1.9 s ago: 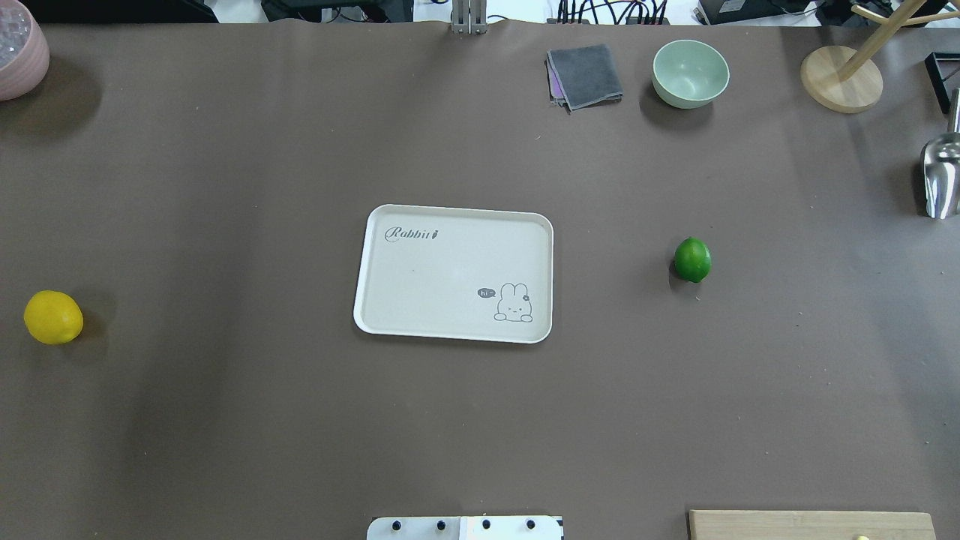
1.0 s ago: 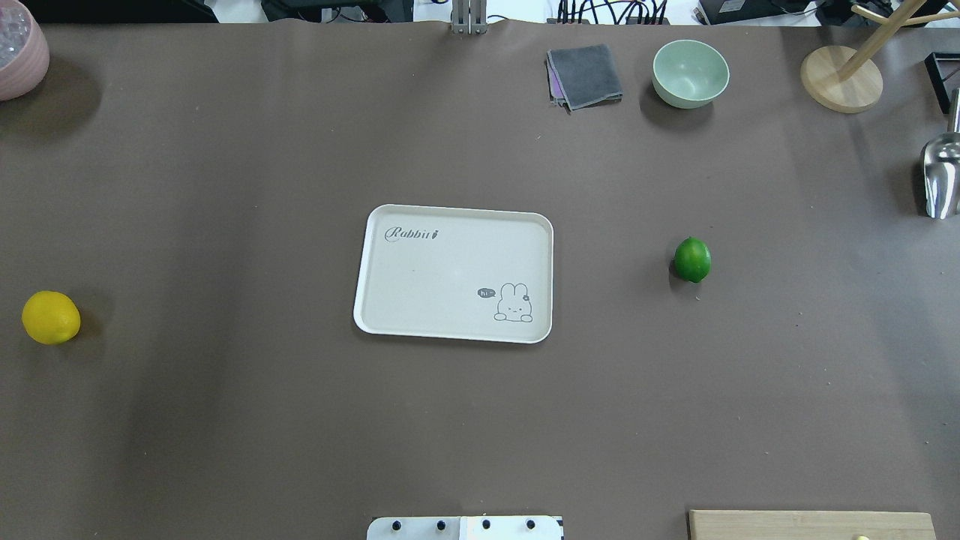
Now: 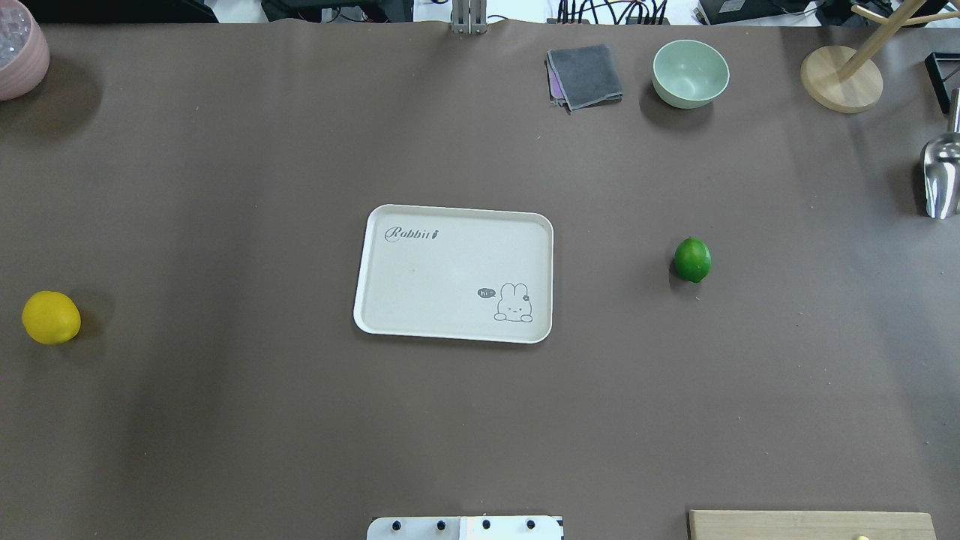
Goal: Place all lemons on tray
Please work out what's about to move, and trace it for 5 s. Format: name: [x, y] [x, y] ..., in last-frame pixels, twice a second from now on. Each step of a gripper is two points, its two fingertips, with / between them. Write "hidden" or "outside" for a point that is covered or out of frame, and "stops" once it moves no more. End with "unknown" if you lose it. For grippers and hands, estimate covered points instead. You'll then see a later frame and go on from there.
robot's left gripper: outside outside outside outside outside outside outside outside outside/[32, 228] [10, 293]/[70, 267] outside/[55, 289]
robot's right gripper: outside outside outside outside outside [955, 197]/outside [889, 196]/[939, 190] [787, 202]/[840, 203] [747, 209]/[801, 213] [724, 224]/[777, 228] [705, 226]/[759, 231]

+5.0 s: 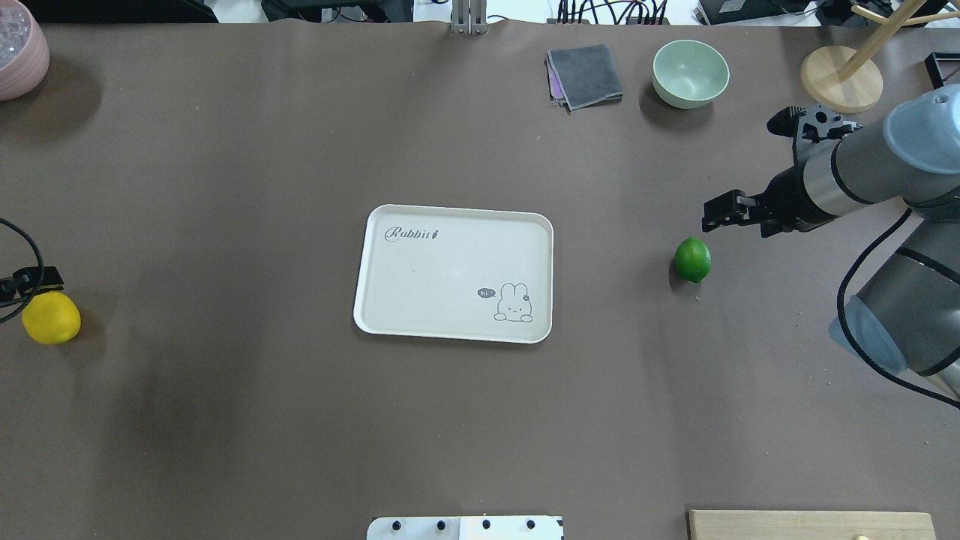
yellow lemon: [51, 316] [52, 318] [61, 312] [74, 308] [89, 293] [106, 259] [165, 234] [266, 220] [330, 222] [390, 258] [400, 264]
green lime: [691, 260] [691, 260] [691, 260] [691, 260] [691, 260] [691, 260] [678, 246] [651, 219] [629, 202] [566, 213] [533, 233]
robot's left gripper: outside/[56, 288] [4, 326]/[62, 299] [30, 324]/[84, 299] [58, 318]/[99, 299] [71, 308]/[113, 288] [79, 267]/[122, 248] [126, 232]/[168, 214] [241, 212]/[281, 197] [341, 238]/[382, 227] [375, 262]/[415, 254] [375, 268]/[425, 259]
robot's right gripper: [705, 226]/[759, 231] [696, 230]/[750, 234] [691, 235]/[744, 237] [687, 241]/[741, 243] [681, 254]/[733, 254] [669, 260]/[718, 259] [665, 252]/[695, 251] [634, 218]/[664, 218] [588, 198]/[619, 200] [543, 212]/[573, 214] [508, 241]/[539, 242]

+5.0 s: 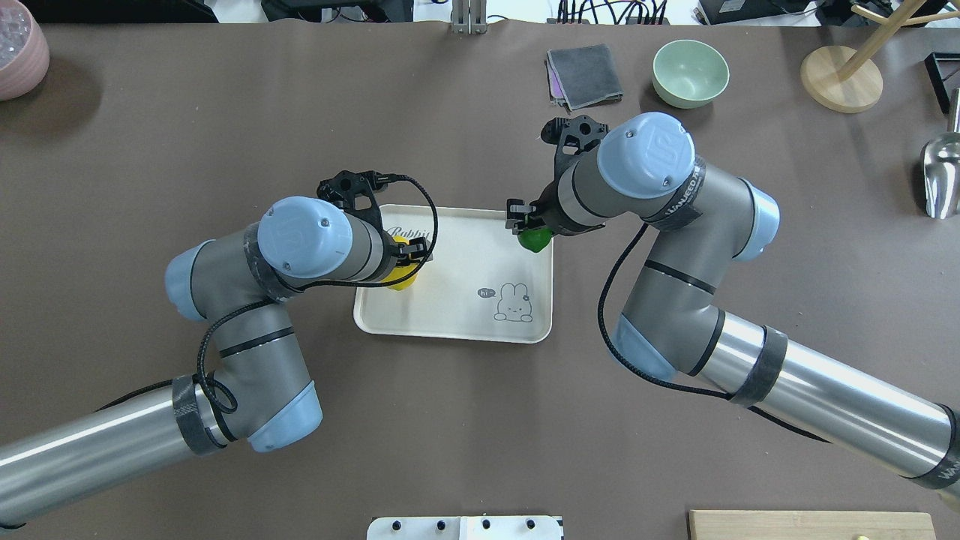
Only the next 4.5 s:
green lime: [534, 231] [523, 255] [517, 268] stops
robot's left gripper: [375, 267]/[425, 259] [360, 237]/[415, 230] [323, 190]/[378, 181] [276, 155]/[332, 152] [206, 141]/[262, 156] [161, 144]/[219, 159] [94, 160]/[152, 175] outside outside outside
robot's right gripper: [509, 239]/[540, 240] [503, 258]/[533, 259] [494, 267]/[536, 271] [495, 220]/[550, 229] [587, 189]/[640, 186] [682, 168]/[734, 160] [803, 169]/[855, 160] [934, 201]/outside outside outside

